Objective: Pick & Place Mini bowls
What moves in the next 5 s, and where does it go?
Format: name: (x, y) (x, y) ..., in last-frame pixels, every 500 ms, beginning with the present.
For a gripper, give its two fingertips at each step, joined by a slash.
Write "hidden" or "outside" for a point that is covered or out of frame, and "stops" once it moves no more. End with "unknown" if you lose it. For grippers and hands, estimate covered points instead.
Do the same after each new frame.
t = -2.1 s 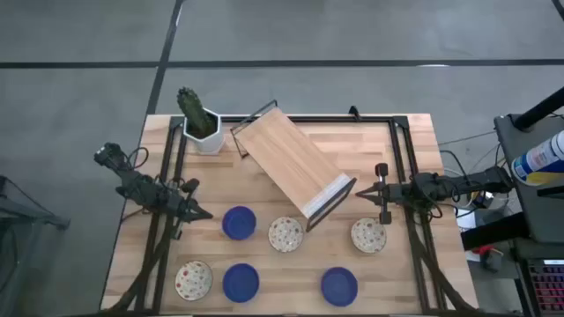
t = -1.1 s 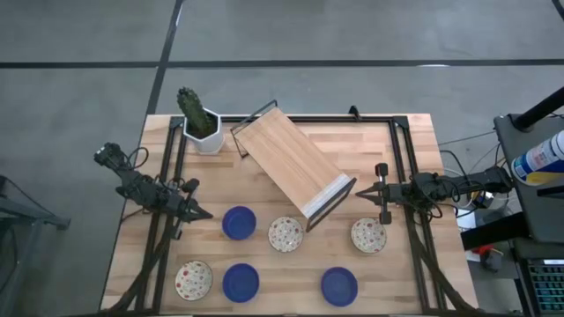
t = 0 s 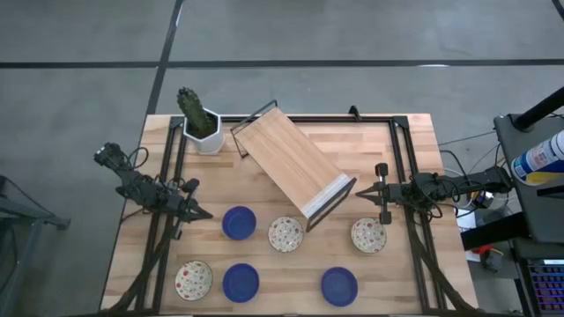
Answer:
robot's left gripper: (214, 219)/(214, 219) (214, 219)/(214, 219) (212, 218)/(212, 218) (203, 208)/(203, 208) (188, 200)/(188, 200) (188, 202)/(188, 202) (185, 203)/(185, 203) (195, 211)/(195, 212) (201, 217)/(201, 217) stops
robot's right gripper: (355, 195)/(355, 195) (355, 195)/(355, 195) (356, 192)/(356, 192) (370, 189)/(370, 189) (351, 220)/(351, 220) (365, 250)/(365, 250) (380, 255)/(381, 247) (370, 261)/(371, 250) (368, 260)/(370, 251) (370, 255)/(371, 249) (371, 251)/(371, 250)

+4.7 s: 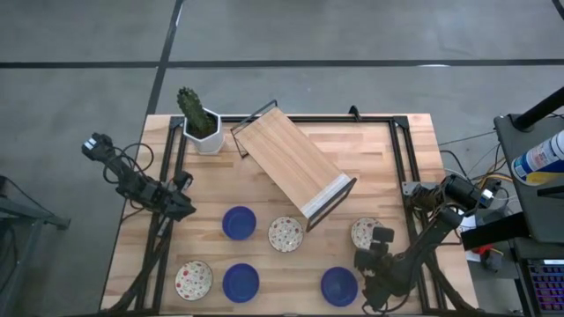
white floral mini bowl: (368, 235) (372, 234) (373, 227) (358, 230) (342, 224) (322, 200) (308, 174) (299, 157) (307, 167) (316, 176) (316, 180)
robot's right gripper: (370, 253)/(371, 249) (372, 251)/(372, 251) (372, 247)/(372, 246) (360, 250)/(360, 250) (345, 250)/(345, 250) (326, 219)/(326, 219) (306, 189)/(306, 189) (307, 171)/(307, 171) (317, 183)/(317, 183) (323, 195)/(323, 195) (323, 198)/(323, 197)

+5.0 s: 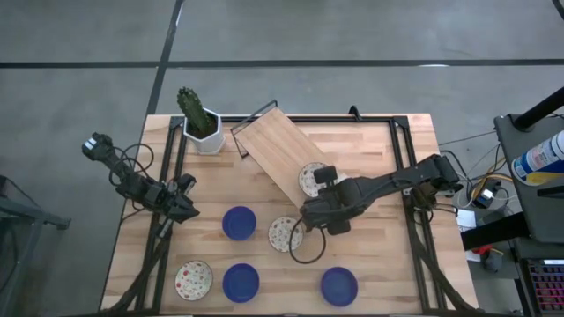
white floral mini bowl: (285, 234) (285, 234) (285, 234) (285, 234) (285, 234) (285, 234) (285, 234) (284, 236) (280, 238) (279, 226) (288, 195)
robot's right gripper: (323, 198)/(323, 197) (321, 198)/(321, 195) (318, 195)/(317, 185) (309, 222)/(307, 210) (297, 245)/(294, 235) (293, 253)/(289, 244) (291, 254)/(287, 246) (290, 252)/(290, 251) (285, 259)/(285, 258) (284, 246)/(284, 246) (291, 213)/(291, 212)

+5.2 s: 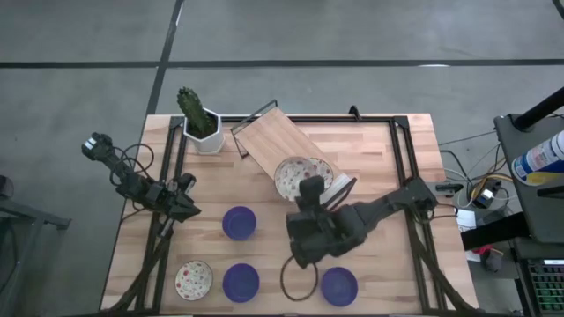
white floral mini bowl: (295, 179) (301, 166) (304, 166) (314, 171) (328, 169) (320, 170) (315, 172) stops
robot's right gripper: (297, 198)/(297, 198) (300, 185)/(300, 184) (300, 182)/(300, 182) (306, 196)/(306, 196) (332, 187)/(332, 187) (324, 189)/(324, 189) (316, 190)/(316, 190) (315, 190)/(315, 190) (315, 191)/(315, 190) (315, 193)/(315, 187) (318, 189)/(318, 186)

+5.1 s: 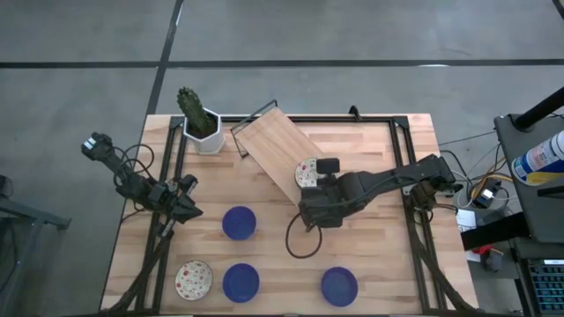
white floral mini bowl: (193, 280) (193, 280) (193, 280) (193, 280) (193, 280) (193, 280) (188, 269) (189, 269) (190, 267) (196, 259) (208, 254)
robot's left gripper: (207, 219)/(207, 219) (208, 220)/(208, 220) (223, 228)/(219, 236) (233, 258)/(231, 266) (213, 291)/(214, 299) (207, 298)/(209, 305) (200, 290)/(202, 298) (195, 277)/(198, 284) (195, 278)/(198, 284) (193, 275)/(193, 276) (214, 267)/(214, 268)
robot's right gripper: (319, 189)/(319, 187) (315, 187)/(315, 187) (312, 206)/(312, 205) (317, 237)/(317, 236) (323, 249)/(322, 248) (323, 250)/(323, 249) (323, 250)/(323, 249) (323, 250)/(323, 249) (323, 251)/(323, 249) (323, 251)/(323, 250) (331, 274)/(330, 273)

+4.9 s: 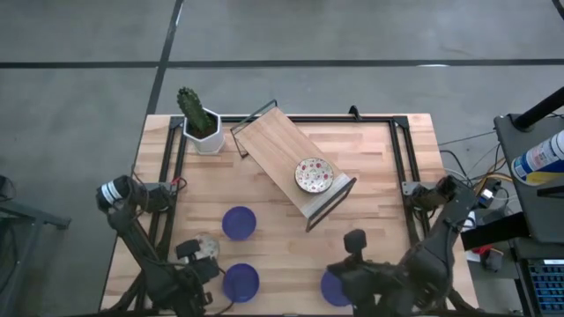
white floral mini bowl: (201, 253) (238, 259) (257, 286) (265, 296) (271, 300) (277, 291) (278, 285) (276, 268) (282, 214) (303, 177) (312, 162)
robot's left gripper: (209, 267)/(209, 268) (241, 278)/(241, 278) (250, 309)/(250, 309) outside outside (266, 312)/(266, 312) (267, 303)/(266, 304) (275, 286)/(272, 291) (269, 283)/(265, 290) (265, 288)/(261, 295) (265, 288)/(261, 296)
robot's right gripper: (327, 268)/(327, 266) (330, 286)/(329, 285) (310, 295)/(305, 284) (301, 310)/(293, 300) (293, 309)/(286, 300) (292, 309)/(286, 302) (288, 297)/(288, 296) (283, 283)/(283, 283) (285, 233)/(285, 233) (303, 194)/(303, 194) (308, 184)/(308, 184)

